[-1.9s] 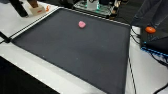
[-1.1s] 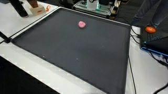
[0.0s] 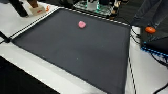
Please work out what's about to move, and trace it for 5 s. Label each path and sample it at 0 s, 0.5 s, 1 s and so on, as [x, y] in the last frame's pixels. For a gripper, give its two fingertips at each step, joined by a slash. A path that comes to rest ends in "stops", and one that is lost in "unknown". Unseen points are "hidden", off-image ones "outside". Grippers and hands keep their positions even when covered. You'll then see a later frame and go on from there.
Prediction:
gripper: outside/[89, 2] [80, 10]/[91, 12] [82, 17]/[92, 20] [84, 22]/[94, 23] [84, 24]/[93, 25] [83, 25]/[92, 26] [81, 25]/[90, 26] [77, 23]/[87, 25] [71, 19]/[80, 23] [70, 18]/[76, 21] [72, 18]/[75, 22]

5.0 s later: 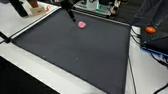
gripper: [72, 18]/[75, 22] [75, 19]/[74, 22] [76, 19]/[74, 22] [77, 19]/[74, 22] [77, 19]/[75, 22] [78, 16]/[80, 19] [80, 11]/[88, 13] [79, 8]/[89, 10] [79, 11]/[89, 12] [80, 18]/[89, 19] [79, 22]/[88, 23]

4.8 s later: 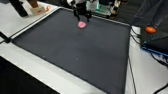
gripper: [79, 21]/[88, 22] [79, 24]/[86, 25] [81, 25]/[83, 25] [82, 25]/[82, 25] [81, 25]/[83, 25] [79, 24]/[85, 25] [78, 21]/[88, 22] [80, 22]/[90, 22] [81, 25]/[90, 25] [81, 27]/[90, 26] [82, 28]/[90, 28]

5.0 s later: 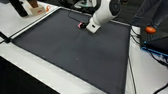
gripper: [82, 28]/[90, 28] [81, 28]/[89, 27] [78, 27]/[87, 27] [75, 28]/[85, 29] [71, 25]/[79, 28] [71, 21]/[77, 24] [74, 20]/[76, 23] [76, 21]/[75, 24] [78, 21]/[73, 24] [80, 20]/[75, 23] [81, 20]/[76, 23]

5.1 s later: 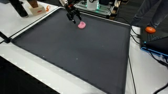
gripper: [81, 20]/[76, 23] [82, 20]/[77, 24] [82, 20]/[77, 23] [82, 18]/[78, 22] [82, 16]/[79, 20] [80, 12]/[78, 17] [81, 13]/[78, 17] [83, 17]/[81, 22] [82, 20]/[81, 26] [82, 24]/[81, 26] [81, 25]/[81, 26]

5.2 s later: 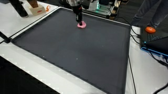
gripper: [81, 25]/[81, 25] [82, 25]/[81, 26] [82, 22]/[81, 26] [80, 19]/[82, 25] [80, 18]/[85, 24] [80, 24]/[88, 29] [80, 27]/[89, 30] [79, 27]/[88, 28] [79, 28]/[89, 28] stops

